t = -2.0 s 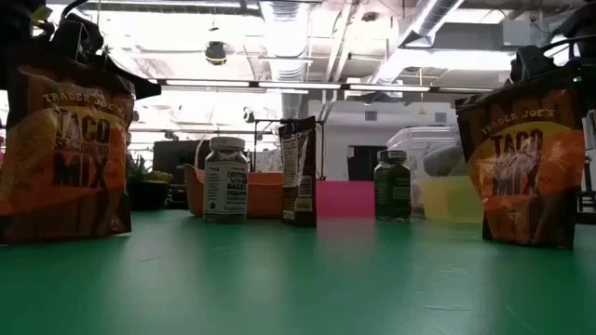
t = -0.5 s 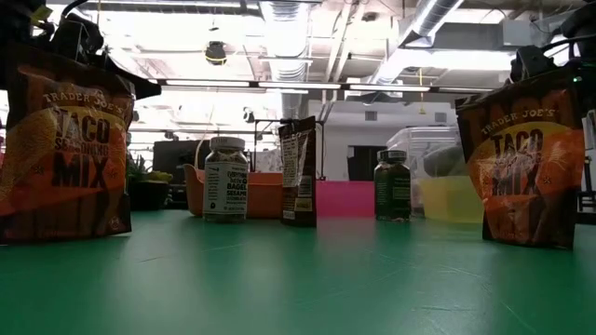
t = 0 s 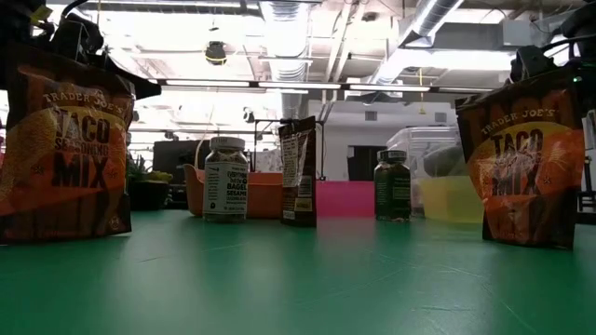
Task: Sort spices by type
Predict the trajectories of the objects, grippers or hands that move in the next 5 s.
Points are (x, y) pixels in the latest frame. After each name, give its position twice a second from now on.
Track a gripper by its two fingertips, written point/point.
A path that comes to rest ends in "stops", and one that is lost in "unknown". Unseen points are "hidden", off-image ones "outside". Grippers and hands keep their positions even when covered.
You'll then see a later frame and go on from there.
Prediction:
robot's left gripper: (159, 99)/(159, 99) (159, 99)/(159, 99) (159, 99)/(159, 99) (159, 100)/(159, 100) (161, 68)/(161, 68) (161, 70)/(161, 70) (166, 69)/(166, 69) (202, 88)/(207, 79) (152, 116)/(162, 99) (135, 147)/(141, 142) (109, 168)/(108, 162)
robot's right gripper: (461, 124)/(462, 127) (461, 124)/(462, 127) (461, 124)/(462, 127) (458, 108)/(458, 112) (457, 94)/(457, 98) (457, 94)/(457, 98) (453, 83)/(453, 84) (439, 50)/(439, 53) (431, 29)/(430, 49) (434, 19)/(430, 49) (424, 39)/(423, 66)

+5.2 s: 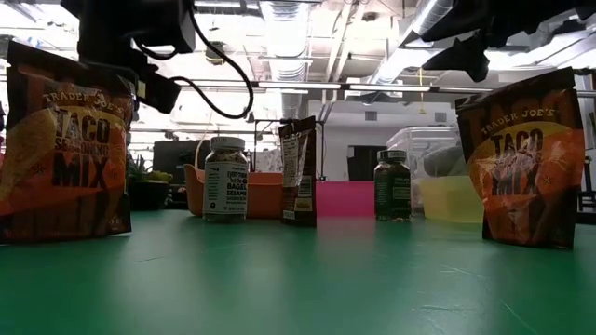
green-labelled glass spice jar: hidden (121, 149) (169, 108) (219, 107) (237, 133) hidden hidden hidden hidden hidden hidden
robot's left gripper: (108, 176)/(108, 170) (96, 174)/(97, 167) (162, 106)/(168, 86) (221, 107)/(230, 94) (226, 161)/(230, 156) (225, 168)/(230, 162) (245, 151)/(250, 144) (321, 109)/(329, 95) (367, 134)/(385, 118) (390, 147)/(410, 137) (388, 177)/(405, 173)
robot's right gripper: (420, 40)/(420, 68) (417, 38)/(417, 66) (417, 38)/(417, 66) (412, 27)/(412, 57) (411, 27)/(412, 58) (412, 35)/(413, 65) (413, 46)/(416, 74) (459, 88)/(468, 108) (486, 85)/(495, 106) (475, 81)/(485, 103) (470, 81)/(481, 102)

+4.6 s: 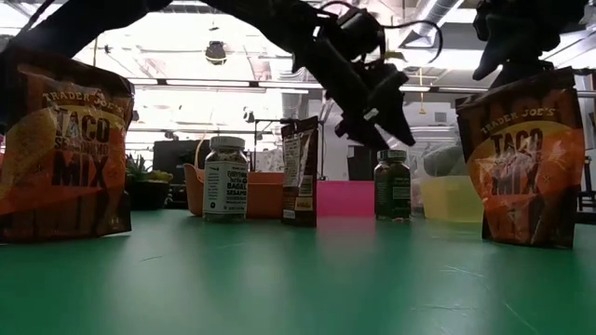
green-labelled glass spice jar: (392, 186) (391, 182) (359, 153) (299, 133) (266, 158) (267, 175) (267, 181) stops
white-labelled bagel seasoning jar: (225, 180) (225, 180) (225, 180) (225, 180) (225, 180) (225, 180) (225, 180) (225, 180) (225, 176) (225, 170) (242, 128)
robot's left gripper: (389, 153)/(410, 144) (390, 177)/(404, 173) (356, 134)/(366, 128) (286, 130)/(295, 127) (266, 167)/(277, 165) (265, 171)/(285, 168) (273, 139)/(277, 128) (254, 133)/(239, 117) (249, 159)/(230, 150) (237, 170)/(222, 167) (257, 119)/(254, 108)
robot's right gripper: (473, 81)/(484, 102) (469, 81)/(480, 102) (467, 81)/(479, 101) (461, 78)/(473, 98) (447, 64)/(457, 86) stops

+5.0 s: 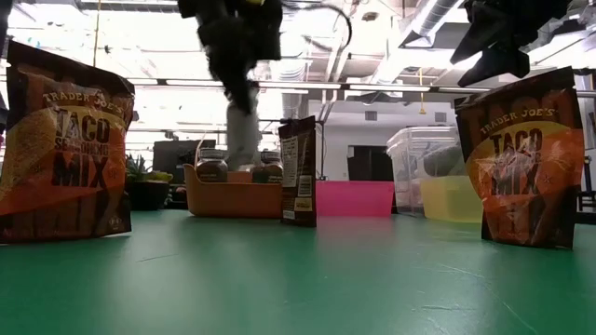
white-labelled bagel seasoning jar: (242, 128) (245, 137) (244, 159) (239, 185) stops
robot's left gripper: (257, 119)/(254, 108) (256, 121)/(263, 117) (248, 168)/(253, 167) (241, 172)/(249, 172) (268, 128)/(276, 125) (264, 130)/(271, 125) (259, 129)/(266, 124) (263, 118)/(271, 113) (257, 120)/(263, 114) stops
robot's right gripper: (449, 66)/(458, 87) (441, 69)/(451, 90) (423, 81)/(436, 101) (430, 83)/(443, 102) (502, 118)/(513, 134) (552, 139)/(553, 146) (545, 135)/(546, 143) (534, 136)/(535, 145) (527, 132)/(528, 140) (536, 132)/(534, 138) (532, 147)/(529, 155)

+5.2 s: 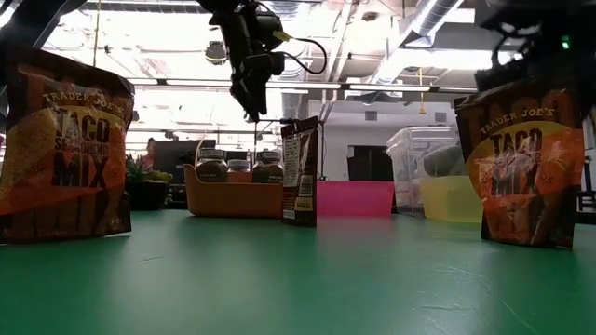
white-labelled bagel seasoning jar: hidden hidden hidden (378, 166) (380, 183) (379, 183) (379, 183) (379, 183) (379, 183) (379, 183) (367, 168)
robot's left gripper: (256, 121)/(263, 114) (257, 120)/(264, 114) (280, 111)/(285, 99) (283, 117)/(284, 101) (257, 122)/(258, 111) (278, 110)/(284, 98) (311, 94)/(316, 75) (366, 105)/(376, 87) (389, 139)/(394, 129) (383, 164)/(386, 159) (378, 173)/(380, 171)
robot's right gripper: (547, 177)/(545, 180) (532, 183)/(530, 185) (447, 111)/(450, 120) (380, 155)/(381, 157) (376, 171)/(375, 174) (380, 118)/(383, 128) (438, 93)/(449, 109) (468, 83)/(479, 96) (471, 72)/(483, 87) (466, 72)/(481, 86) (454, 83)/(471, 94)

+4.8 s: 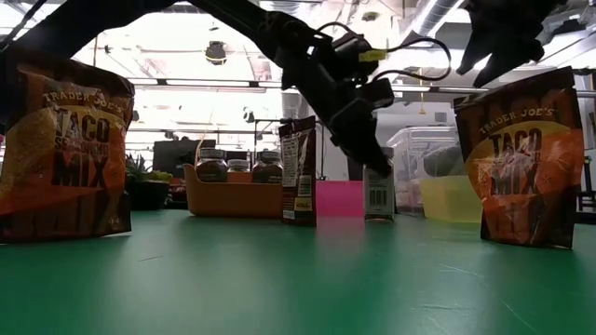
white-labelled bagel seasoning jar: (379, 183) (349, 145) hidden hidden hidden hidden hidden hidden hidden hidden hidden
robot's left gripper: (385, 175)/(387, 172) (351, 140)/(355, 135) (303, 134)/(311, 132) (290, 152)/(298, 151) (280, 170)/(289, 170) (278, 177)/(290, 178) (283, 139)/(294, 138) (292, 87)/(298, 72) (268, 85)/(283, 71) (264, 72)/(276, 57) (265, 47)/(272, 25)
robot's right gripper: (458, 76)/(474, 88) (446, 84)/(463, 94) (429, 78)/(447, 88) (431, 82)/(450, 92) (430, 82)/(449, 92) (430, 81)/(448, 91) (430, 80)/(447, 92) (425, 87)/(430, 105) (499, 32)/(477, 73) (465, 67)/(465, 96) (481, 126)/(491, 140)

